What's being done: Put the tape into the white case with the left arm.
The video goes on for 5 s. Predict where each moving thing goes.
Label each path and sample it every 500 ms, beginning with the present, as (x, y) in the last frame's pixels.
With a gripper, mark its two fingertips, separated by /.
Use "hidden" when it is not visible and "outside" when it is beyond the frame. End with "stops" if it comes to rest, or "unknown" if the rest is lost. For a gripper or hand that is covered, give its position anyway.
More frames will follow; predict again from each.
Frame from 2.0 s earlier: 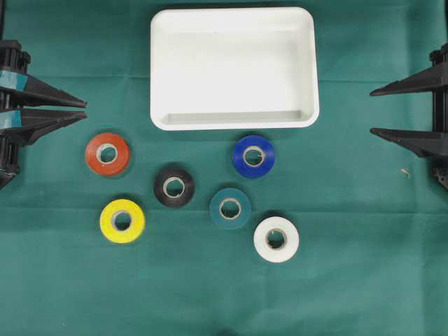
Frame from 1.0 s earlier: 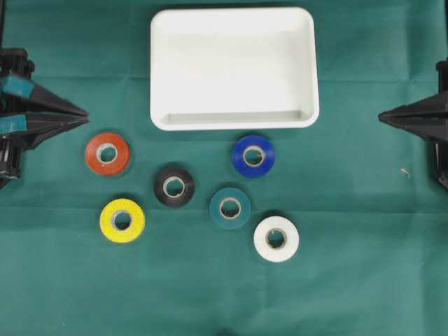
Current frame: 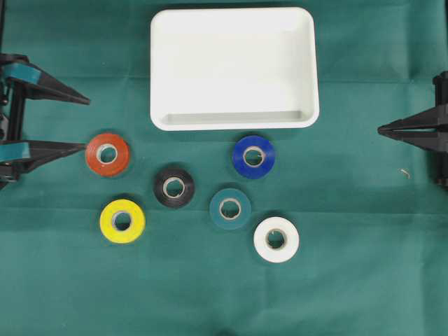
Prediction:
left gripper: (90, 102)/(86, 146) (112, 109)/(109, 152) (122, 117)/(119, 159) (139, 130)/(136, 170) (139, 139)/(135, 180) (131, 158)/(124, 199) (120, 178)/(109, 218) (124, 181)/(113, 219) (135, 187)/(126, 223) (133, 199)/(123, 225) (137, 203)/(128, 224)

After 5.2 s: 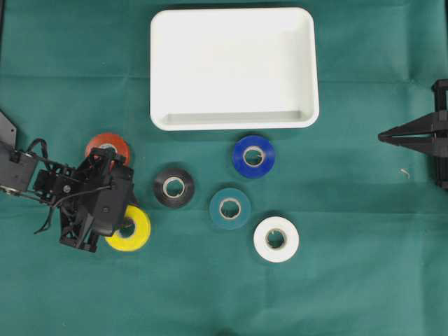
yellow tape roll: (128, 228) (128, 226) (146, 160) (155, 92) (172, 54) (178, 42) (181, 42) (187, 45) (190, 47) stops
left gripper: (138, 204)/(130, 223) (139, 203)/(133, 219) (149, 134)/(148, 151) (153, 67)/(157, 83) (169, 33)/(175, 47) (175, 22)/(181, 35) (166, 22)/(174, 43) (152, 27)/(161, 59) (133, 41)/(142, 81) (109, 68)/(115, 109) (86, 95)/(88, 137)

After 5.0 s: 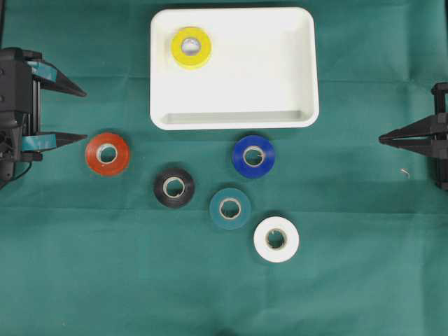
red tape roll: (107, 154) (107, 154) (107, 154) (108, 154) (109, 155) (110, 155) (110, 156) (111, 160) (126, 142) (166, 104) (185, 88)
left gripper: (86, 94)/(87, 136) (90, 110)/(88, 152) (89, 126)/(86, 166) (94, 131)/(92, 166) (103, 132)/(101, 160) (112, 133)/(110, 153) (115, 134)/(114, 152) (115, 136)/(114, 154) (129, 119)/(128, 136) (170, 81)/(170, 97) (188, 65)/(189, 81)

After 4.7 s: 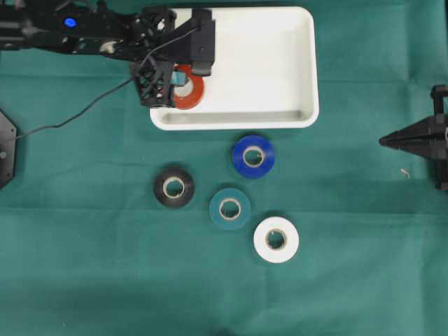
left gripper: (188, 65)/(189, 81) (188, 64)/(190, 81) (189, 63)/(190, 82) (181, 50)/(181, 91) (167, 53)/(167, 106) (144, 82)/(144, 131) (121, 112)/(118, 156) (104, 119)/(100, 161) (101, 122)/(97, 164) (120, 133)/(114, 175) (149, 149)/(142, 191)

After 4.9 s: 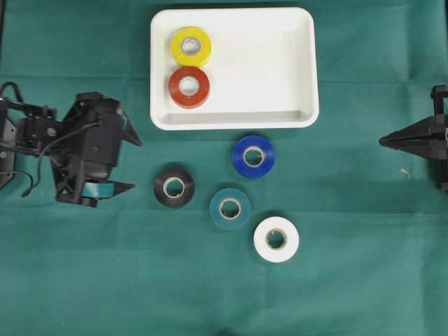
white tape roll: (276, 239) (276, 239) (276, 239) (276, 239) (276, 239) (276, 239) (275, 241) (274, 242) (274, 238) (267, 204) hidden
left gripper: (142, 145)/(135, 186) (179, 169)/(170, 212) (218, 189)/(203, 238) (254, 208)/(236, 259) (271, 218)/(254, 268) (284, 227)/(267, 275) (281, 234)/(269, 270) (279, 238)/(270, 266) (279, 234)/(269, 264) (272, 200)/(262, 231) (261, 149)/(254, 179)

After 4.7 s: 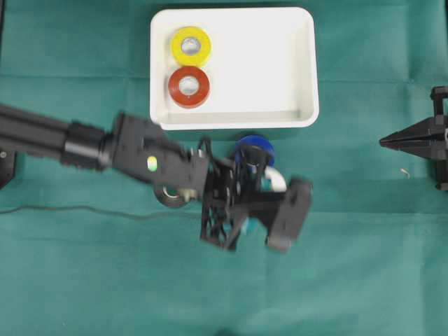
white tape roll: (265, 190) hidden hidden hidden (237, 50) stops
left gripper: (269, 187)/(260, 218) (256, 124)/(251, 154) (243, 61)/(242, 91) (239, 47)/(238, 76) (238, 45)/(236, 72) (235, 28)/(231, 82) (215, 43)/(210, 97) (182, 82)/(175, 129) (145, 107)/(140, 146) (117, 124)/(111, 162) (120, 138)/(111, 175)

